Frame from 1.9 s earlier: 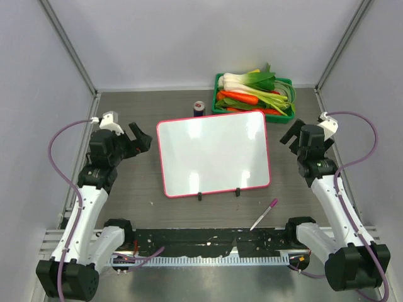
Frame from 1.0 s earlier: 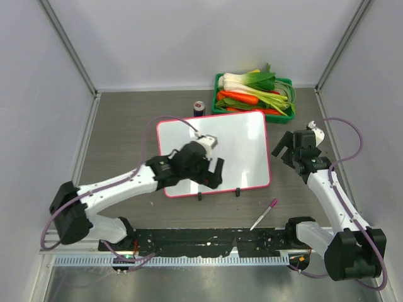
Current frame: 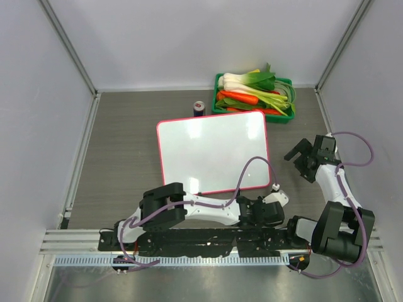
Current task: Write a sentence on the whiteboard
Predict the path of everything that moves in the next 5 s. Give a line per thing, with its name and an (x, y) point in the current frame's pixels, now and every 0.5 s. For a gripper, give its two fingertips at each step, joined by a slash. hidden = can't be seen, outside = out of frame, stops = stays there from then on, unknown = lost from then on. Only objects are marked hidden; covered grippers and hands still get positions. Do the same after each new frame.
robot's left gripper: (257, 216)/(260, 220) (251, 209)/(252, 209) (211, 151)/(212, 151) (197, 149)/(198, 149) (195, 150)/(198, 150) (194, 157)/(202, 157) (199, 158)/(200, 158) (197, 154)/(198, 154) (199, 156)/(200, 157) stops
robot's right gripper: (286, 159)/(301, 174) (286, 152)/(302, 166) (268, 127)/(282, 136) (202, 131)/(210, 132) (196, 135)/(197, 135) (198, 132)/(200, 132) (197, 131)/(205, 133) (205, 133)/(214, 132) (198, 143)/(202, 143) (198, 146)/(199, 146) (198, 148)/(199, 148)

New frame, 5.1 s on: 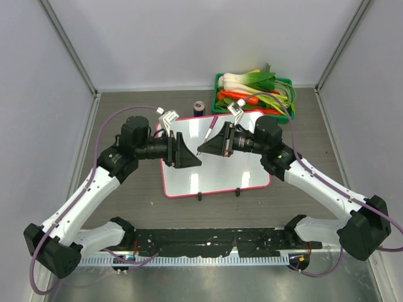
white marker with magenta cap: (207, 139) (222, 141) (238, 141) (241, 140) (245, 139) (246, 139) (246, 141) (247, 144) (247, 145) (251, 147) (250, 148)
pink-framed whiteboard: (214, 154) (214, 154) (214, 154) (214, 154) (214, 154) (215, 154) (217, 160) (221, 168) stops
robot's left gripper: (194, 159)/(201, 162) (178, 178)/(193, 178) (189, 202)/(207, 206) (194, 200)/(207, 202) (196, 198)/(204, 199) (199, 197)/(201, 197) (201, 206)/(204, 206) (205, 216)/(215, 218) (201, 220)/(225, 226) (200, 192)/(222, 194) (193, 161)/(208, 156)
robot's right gripper: (199, 149)/(199, 149) (215, 148)/(216, 148) (231, 147)/(232, 148) (238, 145)/(239, 145) (239, 145)/(240, 146) (239, 146)/(240, 146) (239, 147)/(240, 147) (239, 150)/(240, 150) (240, 151)/(241, 151) (243, 154)/(244, 154) (242, 155)/(243, 155)

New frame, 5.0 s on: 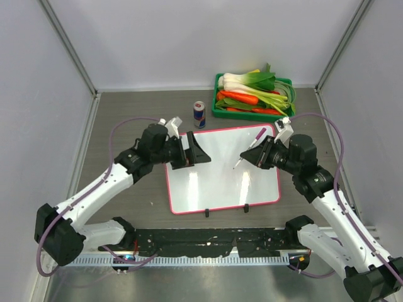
white marker with magenta cap: (250, 148) (247, 147) (240, 145) (232, 144) (232, 143) (232, 143) (232, 142) (230, 138) stops
robot's left gripper: (194, 164)/(210, 159) (160, 151)/(173, 143) (153, 163)/(168, 156) (164, 163)/(178, 160) (181, 166)/(195, 165) (187, 167)/(200, 165) (190, 167)/(203, 166) (196, 165)/(208, 164) (210, 160)/(220, 160) (217, 155)/(223, 155) (222, 156)/(222, 156)
robot's right gripper: (242, 155)/(243, 155) (240, 154)/(241, 154) (236, 150)/(237, 150) (224, 152)/(225, 152) (225, 150)/(226, 150) (225, 150)/(226, 150) (225, 149)/(226, 149) (222, 145)/(222, 145) stops

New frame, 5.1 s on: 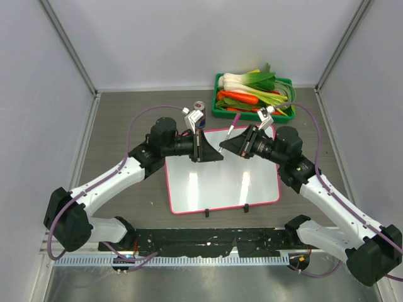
white marker with magenta cap: (229, 135) (228, 138) (228, 141) (227, 145) (229, 149) (237, 155) (244, 164) (246, 168) (245, 166) (241, 164) (236, 161)
robot's left gripper: (222, 156)/(222, 156) (220, 157)/(220, 158) (219, 163)/(219, 163) (218, 166)/(218, 166) (216, 166)/(217, 167) (194, 163)/(206, 167) (168, 174)/(186, 175) (155, 176)/(175, 176) (150, 175)/(171, 173) (152, 174)/(168, 166) (165, 173)/(176, 167)
robot's right gripper: (220, 145)/(221, 145) (216, 149)/(221, 149) (216, 149)/(218, 149) (216, 153)/(216, 153) (218, 156)/(218, 155) (226, 159)/(227, 159) (233, 171)/(235, 171) (237, 172)/(239, 172) (236, 172)/(238, 172) (233, 168)/(234, 168) (227, 166)/(229, 165)

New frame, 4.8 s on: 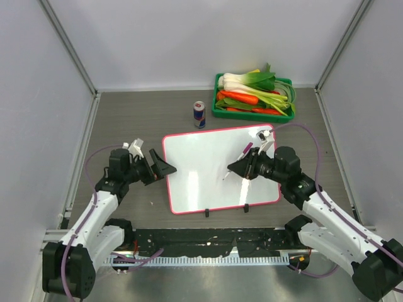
white marker with magenta cap: (237, 162) (233, 160) (227, 160) (219, 159) (211, 156) (205, 154) (200, 154) (195, 154) (191, 154) (191, 154) (191, 149)
robot's left gripper: (163, 176)/(175, 168) (167, 170)/(177, 165) (171, 170)/(179, 166) (176, 172)/(181, 171) (177, 174)/(180, 174) stops
robot's right gripper: (229, 167)/(230, 166) (224, 164)/(225, 164) (220, 165)/(222, 165) (211, 165)/(213, 164) (204, 164)/(205, 163) (196, 158)/(198, 157) (192, 155)/(194, 154) (185, 157)/(187, 156) (185, 159)/(187, 158) (186, 157)/(188, 156) (186, 151)/(188, 150)

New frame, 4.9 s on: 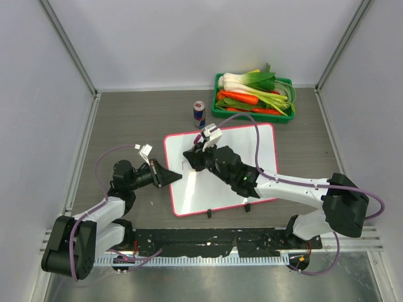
white marker with magenta cap: (191, 149) (191, 146) (191, 146) (192, 149) (195, 152) (195, 152) (195, 151) (195, 147) (197, 146) (202, 148) (200, 150)
robot's right gripper: (186, 152)/(188, 151) (187, 148)/(189, 147) (186, 149)/(189, 148) (187, 152)/(189, 151) (189, 156)/(192, 155) (190, 156)/(192, 155) (190, 154)/(193, 154) (191, 149)/(193, 148) (191, 148)/(194, 147) (197, 152)/(199, 151) (193, 153)/(196, 152)

